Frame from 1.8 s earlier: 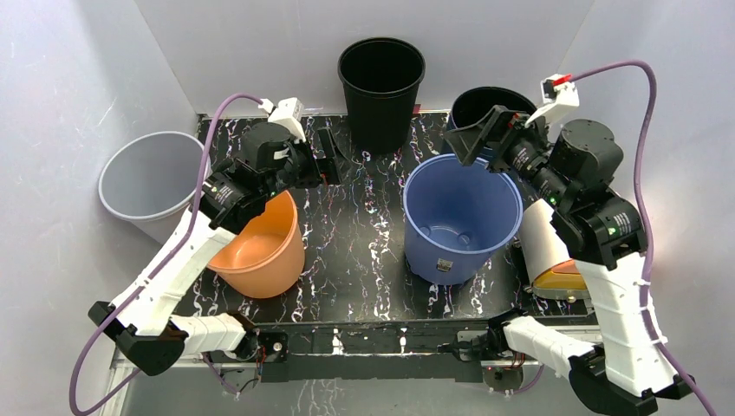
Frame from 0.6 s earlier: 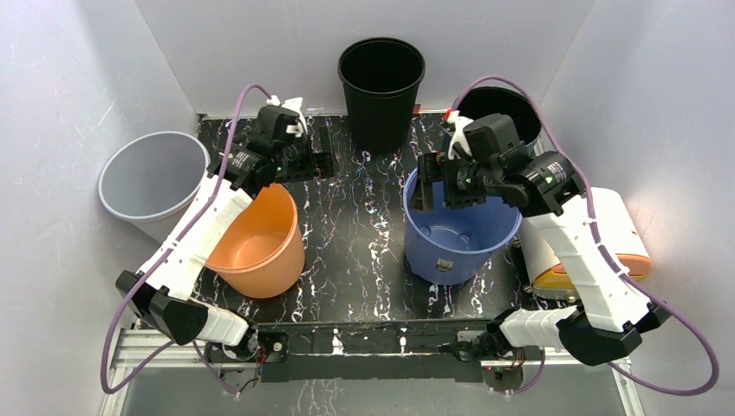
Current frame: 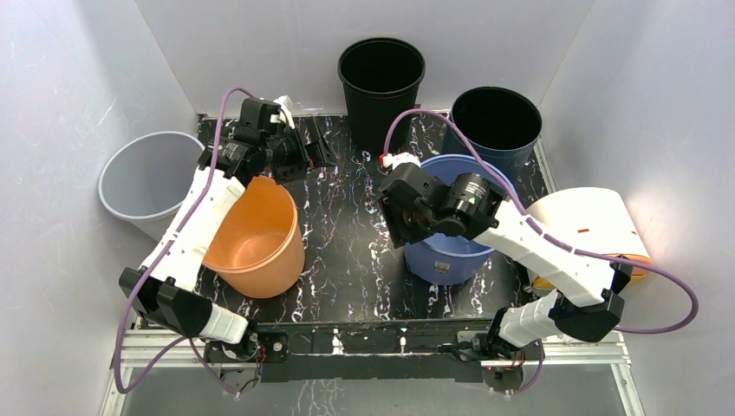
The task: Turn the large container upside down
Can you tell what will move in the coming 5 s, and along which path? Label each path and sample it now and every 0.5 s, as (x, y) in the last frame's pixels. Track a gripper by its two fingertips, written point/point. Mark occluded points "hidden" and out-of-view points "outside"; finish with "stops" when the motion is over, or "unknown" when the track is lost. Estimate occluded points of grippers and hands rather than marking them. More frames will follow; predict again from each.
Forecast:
light blue bucket: (459, 221) (451, 223) (368, 205) (380, 224) (385, 234) (386, 233) (387, 232) (388, 231) (389, 229) (391, 222) (388, 199)
orange bucket: (250, 237) (250, 237) (236, 243) stops
robot's left gripper: (306, 174)/(336, 162) (304, 151)/(333, 137) (275, 129)/(306, 115) (291, 147)/(321, 133) (311, 177)/(338, 165) (320, 203)/(346, 191) (326, 203)/(351, 191) (330, 211)/(353, 198) (336, 206)/(356, 192) (338, 172)/(355, 156) (349, 152)/(363, 139)
robot's right gripper: (394, 237)/(408, 231) (396, 224)/(397, 224) (360, 184)/(361, 184) (412, 212)/(412, 213) (418, 231)/(436, 239) (433, 220)/(449, 228) (437, 221)/(441, 223) (438, 224)/(440, 225) (441, 227)/(442, 228) (437, 230)/(438, 231) (422, 249)/(423, 250)

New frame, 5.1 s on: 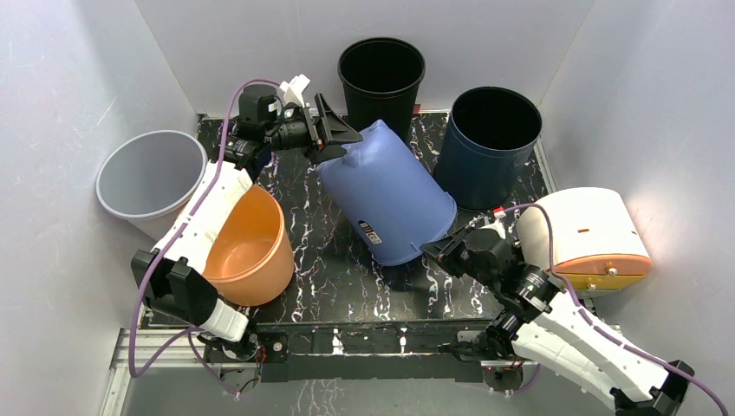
light blue bucket: (387, 194) (404, 201) (414, 202) (417, 197) (361, 184) (329, 180) (324, 179) (321, 174) (299, 154) (292, 147) (292, 147)
large navy bin: (487, 148) (487, 148) (487, 148) (487, 148) (487, 148) (487, 148) (487, 148) (489, 163) (472, 171) (444, 176) (427, 179)
robot's left gripper: (348, 152)/(363, 139) (354, 159)/(367, 145) (347, 146)/(364, 135) (339, 156)/(359, 147) (335, 164)/(355, 155) (328, 143)/(349, 136) (356, 164)/(380, 160) (368, 196)/(398, 198) (357, 205)/(388, 207) (344, 164)/(372, 160) (346, 142)/(372, 133)
robot's right gripper: (423, 248)/(424, 249) (416, 256)/(420, 261) (426, 250)/(440, 263) (459, 203)/(484, 218) (467, 180)/(492, 198) (377, 175)/(402, 186) (446, 88)/(485, 96) (450, 138)/(467, 136) (454, 141)/(454, 141) (438, 142)/(438, 142) (411, 148)/(411, 148)

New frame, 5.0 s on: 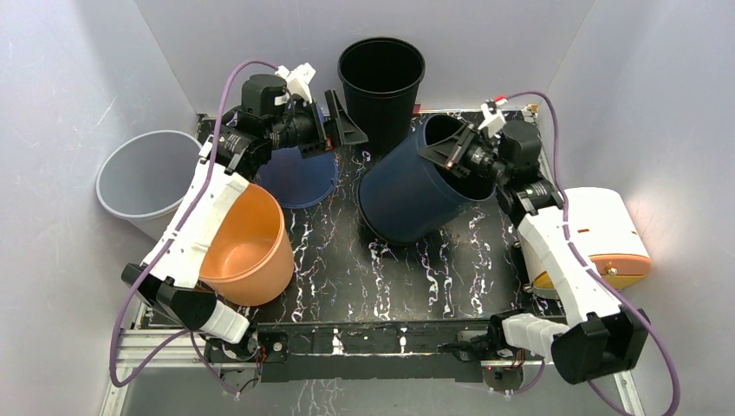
large navy bin: (426, 179) (390, 192) (386, 216) (395, 220) (395, 222) (392, 217) (379, 211) (365, 208) (377, 213) (374, 208) (371, 205)
robot's left gripper: (339, 146)/(365, 138) (335, 162)/(362, 152) (323, 175)/(353, 166) (324, 213)/(350, 202) (339, 219)/(353, 213) (348, 209)/(348, 209) (342, 171)/(342, 171) (369, 169)/(369, 169) (407, 191)/(407, 191) (394, 213)/(401, 215) (372, 192)/(402, 201)
robot's right gripper: (420, 152)/(420, 152) (424, 157)/(424, 157) (430, 177)/(430, 177) (442, 185)/(444, 187) (442, 187)/(451, 193) (443, 185)/(453, 192) (438, 197)/(456, 208) (433, 222)/(443, 231) (429, 236)/(440, 245) (428, 225)/(445, 235) (438, 141)/(458, 154)

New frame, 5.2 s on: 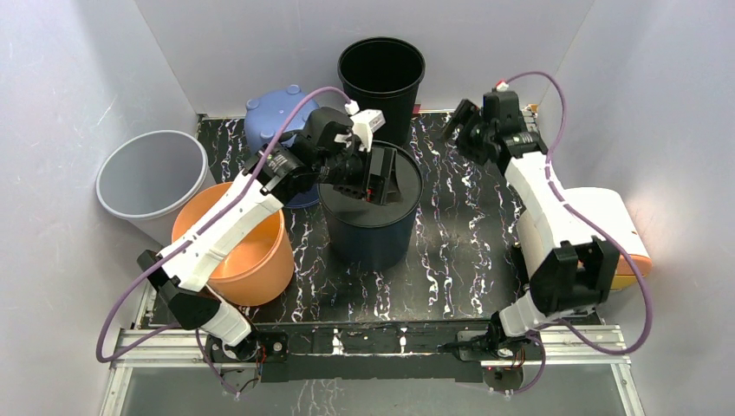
black ribbed bin: (380, 94) (390, 103) (400, 111) (410, 120) (423, 137) (427, 131) (436, 123) (461, 142) (457, 145) (451, 152) (445, 160)
robot's left gripper: (371, 190)/(402, 199) (351, 182)/(383, 192) (344, 184)/(375, 196) (349, 183)/(379, 197) (359, 185)/(387, 198) (360, 184)/(388, 198) (358, 184)/(387, 198) (351, 183)/(380, 197) (388, 122)/(419, 123) (409, 147)/(435, 150) (390, 188)/(418, 195)
robot's right gripper: (437, 136)/(458, 150) (419, 90)/(436, 109) (407, 69)/(419, 86) (421, 94)/(424, 98) (475, 149)/(478, 151) (487, 154)/(502, 163) (460, 121)/(482, 132) (461, 129)/(462, 130) (464, 147)/(464, 147) (462, 154)/(462, 154) (458, 163)/(458, 163)

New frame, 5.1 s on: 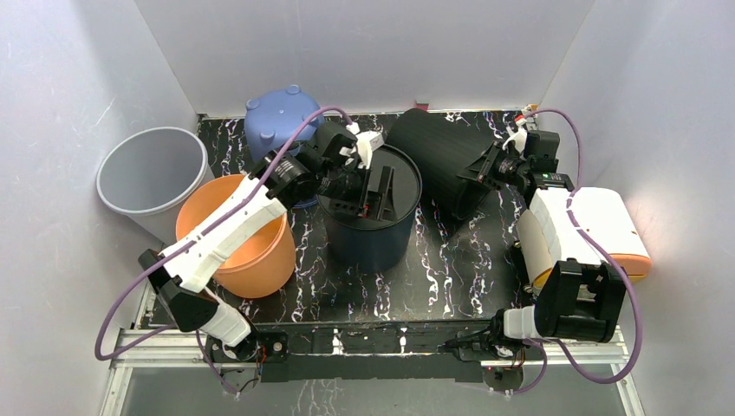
large navy bin: (369, 208) (364, 214) (359, 224) (356, 229) (356, 229) (356, 229) (356, 229) (356, 229) (353, 233) (350, 237) (360, 243)
orange bucket: (237, 236) (237, 236) (237, 236) (237, 236) (236, 235) (237, 228) (240, 218) stops
robot's left gripper: (364, 213)/(395, 220) (335, 228)/(369, 234) (326, 216)/(362, 220) (388, 159)/(420, 166) (411, 124)/(440, 125) (384, 111)/(410, 106) (385, 138)/(411, 134) (412, 175)/(439, 175) (405, 164)/(435, 165) (327, 155)/(362, 150) (324, 185)/(357, 178)
robot's right gripper: (460, 174)/(460, 174) (456, 180)/(467, 187) (463, 169)/(479, 180) (465, 157)/(465, 157) (464, 158)/(465, 159) (461, 158)/(461, 159) (459, 163)/(460, 163) (461, 168)/(461, 168) stops

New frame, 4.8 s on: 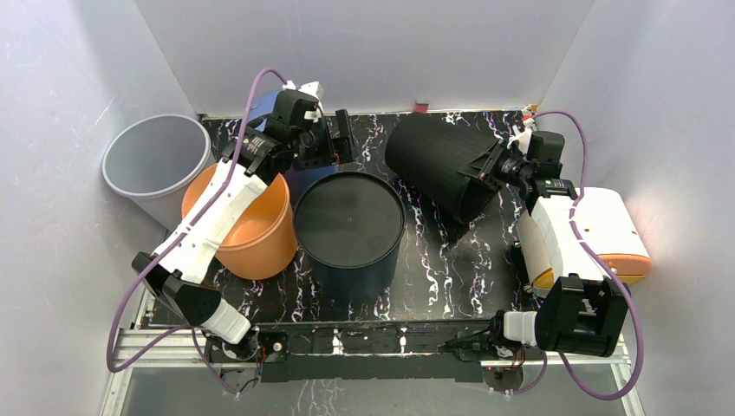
large navy bin: (350, 237) (374, 252) (386, 256) stops
black ribbed bin: (443, 165) (443, 165) (443, 165) (440, 167) (436, 167) (435, 167) (435, 167) (439, 165) (447, 167) (439, 173) (420, 157)
robot's left gripper: (323, 161)/(358, 155) (339, 193)/(371, 186) (372, 179)/(405, 177) (371, 128)/(398, 123) (381, 122)/(408, 116) (382, 134)/(408, 129) (386, 141)/(409, 136) (391, 160)/(411, 155) (397, 159)/(417, 154) (382, 149)/(407, 147) (366, 126)/(394, 124)
robot's right gripper: (460, 169)/(461, 169) (460, 169)/(460, 169) (460, 169)/(460, 170) (458, 170)/(458, 170) (457, 169)/(457, 170) (457, 170)/(457, 170) (458, 172)/(458, 172) (463, 180)/(478, 190) (471, 175)/(477, 179) (459, 166)/(459, 166) (449, 157)/(449, 158)

